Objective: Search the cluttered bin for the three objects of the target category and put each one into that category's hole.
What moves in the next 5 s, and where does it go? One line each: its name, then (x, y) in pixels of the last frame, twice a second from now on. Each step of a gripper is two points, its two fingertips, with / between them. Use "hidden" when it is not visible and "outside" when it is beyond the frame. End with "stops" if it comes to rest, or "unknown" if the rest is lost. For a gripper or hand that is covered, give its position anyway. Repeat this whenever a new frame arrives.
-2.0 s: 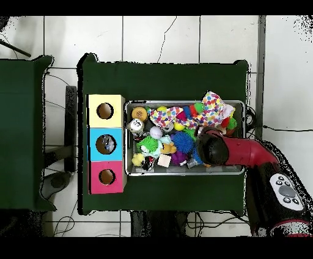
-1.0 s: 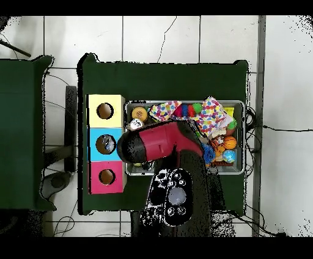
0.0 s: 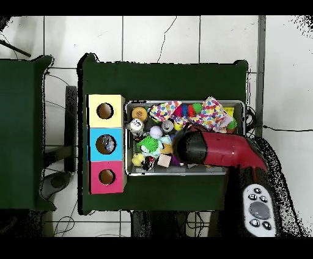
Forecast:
gripper: (205, 127)/(205, 127) (220, 129)/(220, 129) (213, 126)/(213, 126) (207, 124)/(207, 124) (205, 125)/(205, 125) (205, 125)/(205, 125) (203, 125)/(203, 125) (202, 124)/(202, 124) (200, 121)/(209, 124) (197, 120)/(206, 122) (202, 119)/(202, 119)

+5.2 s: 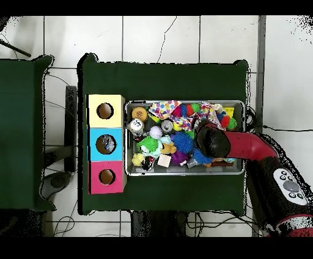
polka-dot cloth: (190, 116) (186, 115) (178, 110) (180, 109) (182, 112) (174, 112) (176, 111) (181, 111) stops
gripper: (202, 119)/(202, 119) (198, 118)/(198, 118) (189, 116)/(189, 116) (193, 113)/(193, 113) (197, 117)/(197, 117) (185, 119)/(185, 119) (185, 121)/(185, 121) (187, 124)/(198, 124) (191, 124)/(202, 124) (204, 120)/(215, 121) (212, 125)/(223, 127)

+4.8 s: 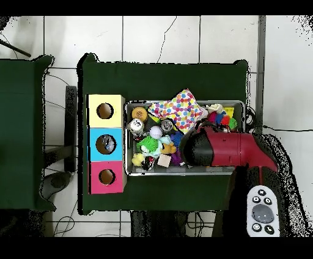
gripper: (212, 121)/(223, 123) (208, 130)/(218, 132) (203, 131)/(214, 132) (206, 131)/(216, 132) (206, 134)/(216, 136) (204, 134)/(214, 136) (208, 129)/(217, 131) (211, 120)/(220, 122) (211, 119)/(220, 122) (214, 119)/(214, 119) (212, 119)/(212, 119)

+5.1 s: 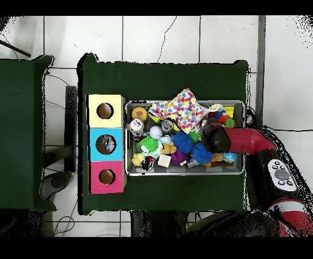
polka-dot cloth: (181, 111) (178, 107) (176, 107) (176, 107) (175, 108) (174, 107) (174, 107) (176, 107) stops
multicolored pom-pom caterpillar toy: (220, 118) hidden hidden hidden hidden hidden hidden hidden hidden (189, 125) (188, 125)
cream knitted cloth: (215, 118) (206, 119) hidden hidden hidden (200, 122) (201, 122) (202, 123) stops
gripper: (212, 119)/(212, 119) (200, 121)/(200, 121) (192, 120)/(192, 120) (199, 119)/(199, 119) (200, 122)/(200, 122) (190, 124)/(190, 124) (198, 125)/(198, 125) (207, 125)/(207, 125) (200, 129)/(200, 129) (197, 130)/(197, 130) (196, 130)/(196, 130)

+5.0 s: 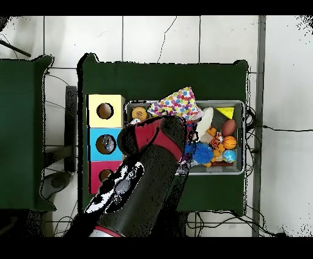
multicolored pom-pom caterpillar toy: (188, 125) (189, 124) (200, 122) (201, 118) stops
cream knitted cloth: (202, 124) (202, 124) (208, 127) stops
gripper: (196, 130)/(196, 130) (196, 129)/(196, 129) (190, 125)/(199, 128) (194, 124)/(203, 128) (224, 122)/(234, 128) (244, 143)/(254, 150) (231, 140)/(241, 145) (223, 136)/(234, 141) (222, 137)/(232, 141) (218, 142)/(228, 146) (214, 143)/(224, 147)

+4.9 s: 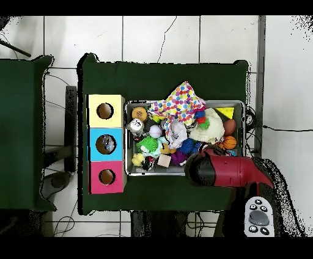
gripper: (215, 143)/(225, 147) (209, 145)/(218, 149) (203, 143)/(212, 146) (199, 137)/(208, 140) (197, 137)/(206, 140) (192, 143)/(201, 146) (194, 145)/(203, 147) (195, 146)/(204, 148) (203, 149)/(203, 149) (203, 148)/(203, 148) (208, 154)/(208, 154)

